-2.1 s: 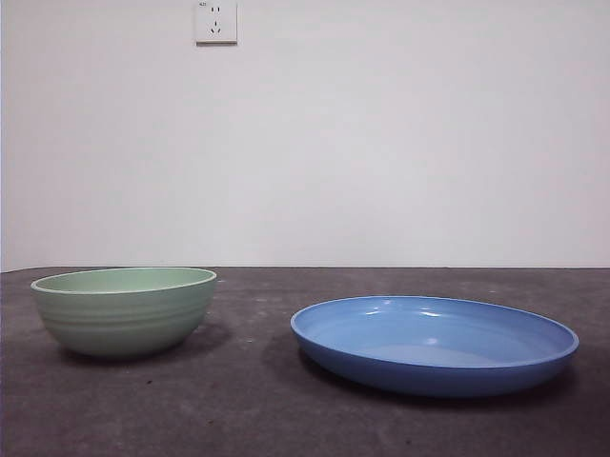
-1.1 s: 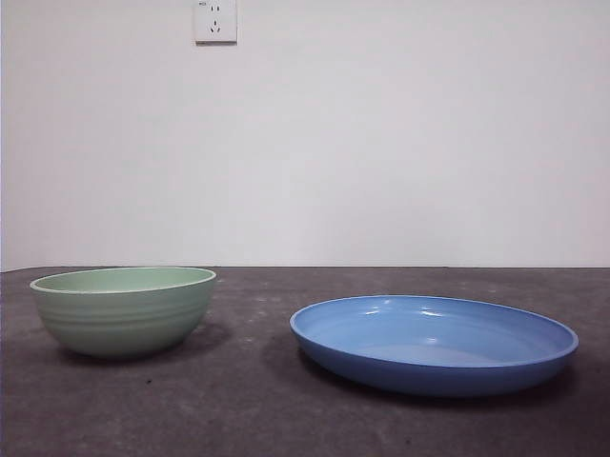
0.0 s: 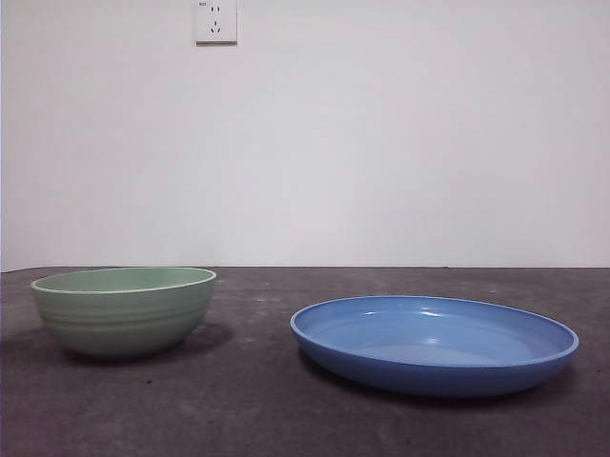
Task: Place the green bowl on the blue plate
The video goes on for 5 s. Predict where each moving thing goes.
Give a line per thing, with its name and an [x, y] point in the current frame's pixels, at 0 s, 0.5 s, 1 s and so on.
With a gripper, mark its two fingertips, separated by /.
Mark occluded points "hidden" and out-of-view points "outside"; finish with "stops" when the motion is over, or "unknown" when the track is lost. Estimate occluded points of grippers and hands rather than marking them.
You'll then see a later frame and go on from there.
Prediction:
green bowl: [124, 311] [124, 311] [124, 311] [124, 311] [124, 311] [124, 311] [124, 311] [123, 311] [116, 311] [188, 224] [316, 214]
left gripper: outside outside outside [0, 68]/[84, 32] [0, 149]/[78, 112] [0, 258]/[79, 223] [1, 310]/[98, 286] [14, 325]/[73, 315] [36, 312]/[55, 309] [117, 211]/[129, 209] [246, 198]/[258, 196]

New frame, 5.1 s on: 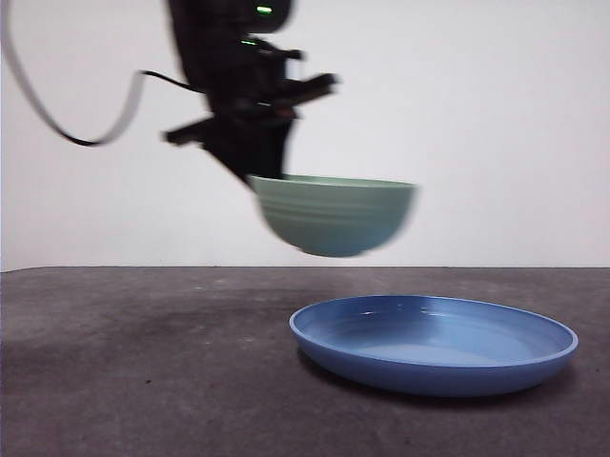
green bowl: [333, 214] [430, 294] [431, 310] stops
left gripper: [263, 198]/[274, 196] [348, 277]/[359, 275] [337, 295]/[376, 288] [287, 159]/[367, 127] outside outside outside outside outside outside outside
right gripper: outside outside outside outside outside outside outside outside [540, 149]/[608, 190] [541, 236]/[607, 276] [530, 298]/[576, 325]

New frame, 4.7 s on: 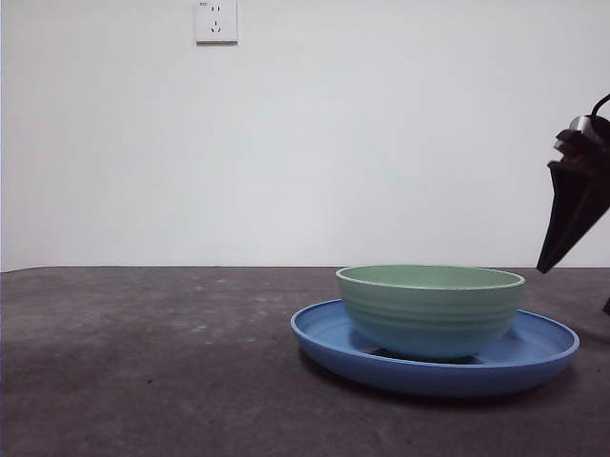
green bowl: [430, 311] [430, 311] [426, 306] [373, 274] [289, 261] [268, 303] stops
blue plate: [435, 346] [435, 346] [432, 341] [377, 309] [286, 294] [263, 339] stops
right gripper: [541, 271]/[605, 310] [525, 310]/[563, 331] [515, 328]/[532, 338] [467, 299]/[477, 305] [386, 287]/[395, 293] [373, 312]/[387, 320] [415, 211]/[463, 240] [491, 42]/[583, 102] outside outside outside

